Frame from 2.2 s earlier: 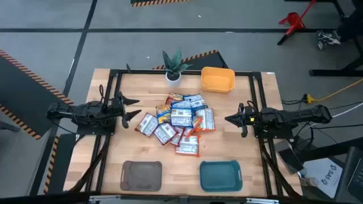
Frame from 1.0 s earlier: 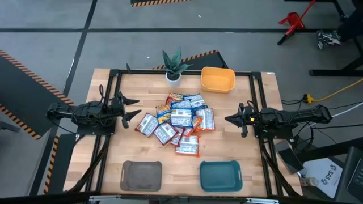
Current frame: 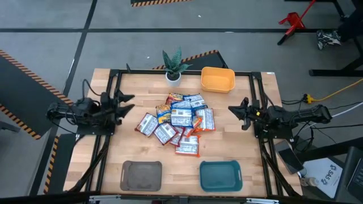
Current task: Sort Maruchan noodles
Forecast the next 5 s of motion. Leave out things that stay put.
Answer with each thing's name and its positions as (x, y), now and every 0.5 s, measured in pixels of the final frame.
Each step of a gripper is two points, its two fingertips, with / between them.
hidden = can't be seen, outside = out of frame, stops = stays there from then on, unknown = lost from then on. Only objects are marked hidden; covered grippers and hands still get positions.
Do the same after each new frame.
blue noodle packet: (181, 117) (181, 117) (181, 117) (181, 117) (181, 117) (181, 117) (181, 117) (181, 118) (184, 120) (199, 129) (211, 138)
robot's left gripper: (134, 95)/(134, 103) (144, 97)/(145, 103) (168, 106)/(170, 113) (172, 114)/(175, 120) (172, 116)/(176, 122) (172, 115)/(176, 122) (172, 115)/(176, 122) (173, 114)/(176, 121) (173, 114)/(176, 120) (171, 105)/(174, 112) (169, 98)/(171, 104)
robot's right gripper: (228, 108)/(228, 107) (218, 108)/(221, 101) (194, 113)/(199, 106) (191, 115)/(195, 108) (187, 116)/(192, 109) (186, 112)/(190, 106) (182, 115)/(188, 109) (183, 118)/(187, 112) (183, 116)/(184, 115) (187, 112)/(188, 111) (222, 127)/(222, 126)

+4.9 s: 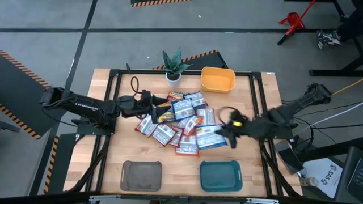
blue noodle packet: (210, 137) (214, 143) (216, 156) (218, 178) (214, 173) stops
robot's left gripper: (169, 100)/(171, 106) (168, 93)/(170, 99) (168, 94)/(170, 100) (169, 105)/(170, 112) (169, 107)/(169, 114) (169, 111)/(170, 118) (158, 115)/(161, 122) (153, 119)/(155, 126) (153, 123)/(155, 129) (154, 123)/(156, 129) (156, 125)/(158, 131)
robot's right gripper: (216, 131)/(216, 130) (224, 126)/(224, 126) (223, 155)/(223, 154) (223, 174)/(224, 173) (217, 169)/(217, 168) (216, 173)/(220, 169) (212, 163)/(215, 158) (187, 163)/(187, 156) (177, 149)/(178, 139) (173, 146)/(174, 136) (174, 145)/(174, 134)

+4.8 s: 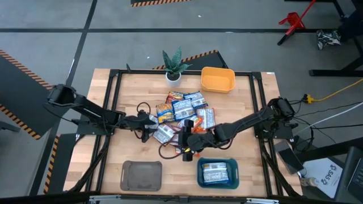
red noodle packet: (164, 134) (164, 134) (164, 134) (164, 134) (163, 134) (163, 133) (161, 133) (156, 140) (148, 159) (140, 176) (139, 174)
robot's left gripper: (156, 124)/(158, 130) (156, 125)/(158, 131) (156, 125)/(157, 131) (156, 125)/(157, 131) (156, 126)/(157, 132) (156, 127)/(158, 132) (157, 129)/(158, 134) (156, 126)/(156, 131) (146, 118)/(141, 122) (143, 116)/(138, 120) (143, 116)/(138, 120)
robot's right gripper: (173, 145)/(174, 135) (174, 145)/(172, 135) (171, 149)/(166, 137) (170, 145)/(165, 135) (167, 143)/(163, 133) (167, 139)/(163, 131) (168, 135)/(166, 132) (160, 142)/(159, 139) (152, 166)/(150, 162) (145, 179)/(143, 175) (142, 179)/(139, 176)

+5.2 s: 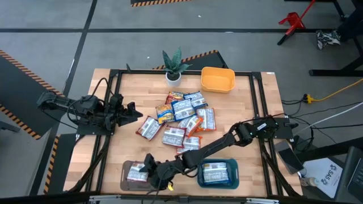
robot's left gripper: (143, 116)/(138, 120) (143, 116)/(138, 120) (146, 119)/(143, 123) (148, 131)/(148, 136) (146, 141)/(146, 145) (147, 147)/(147, 152) (143, 154)/(143, 158) (140, 152)/(141, 157) (133, 161)/(134, 165) (130, 168)/(131, 171) (140, 156)/(141, 160)
robot's right gripper: (144, 176)/(141, 173) (145, 178)/(140, 173) (144, 175)/(139, 169) (149, 174)/(147, 169) (158, 172)/(158, 172) (159, 172)/(159, 172) (159, 171)/(159, 171) (159, 170)/(159, 170) (158, 167)/(158, 167) (156, 166)/(156, 166) (155, 164)/(155, 164)

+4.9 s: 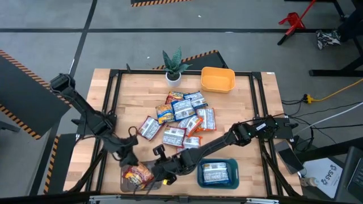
red noodle packet: (138, 175) (139, 175) (143, 177) (144, 174) (145, 167) (144, 162) (144, 158) (142, 160) (140, 160) (140, 162) (143, 165)
gray tray: (141, 176) (142, 176) (146, 177) (148, 175) (147, 169) (146, 164) stops
robot's left gripper: (139, 161)/(139, 165) (138, 159)/(139, 163) (132, 169)/(133, 172) (145, 156)/(146, 160) (144, 158)/(145, 162) (131, 171)/(133, 174) (142, 162)/(143, 165) (134, 158)/(137, 161) (130, 147)/(135, 151) (131, 156)/(136, 160) (135, 170)/(139, 174)
robot's right gripper: (155, 164)/(155, 164) (155, 163)/(155, 163) (156, 160)/(156, 160) (157, 159)/(157, 158) (157, 155)/(157, 155) (156, 151)/(156, 151) stops

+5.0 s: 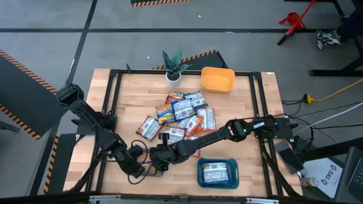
red noodle packet: (143, 165) (142, 165) (144, 170) (148, 176) stops
gray tray: (143, 162) (144, 163) (147, 168) (150, 176) stops
robot's left gripper: (134, 170)/(139, 174) (135, 151)/(139, 156) (135, 142)/(139, 147) (136, 141)/(140, 146) (137, 133)/(140, 140) (136, 125)/(139, 131) (147, 124)/(147, 130) (156, 124)/(156, 130) (161, 128)/(161, 133) (164, 131)/(165, 137) (165, 129)/(166, 135)
robot's right gripper: (156, 149)/(156, 149) (156, 150)/(156, 150) (157, 158)/(157, 158) (155, 160)/(155, 160) (156, 149)/(156, 148) (161, 143)/(162, 133) (183, 139)/(182, 131) (200, 125)/(199, 116) (189, 136)/(188, 128) (187, 142)/(183, 136) (187, 140)/(182, 135)

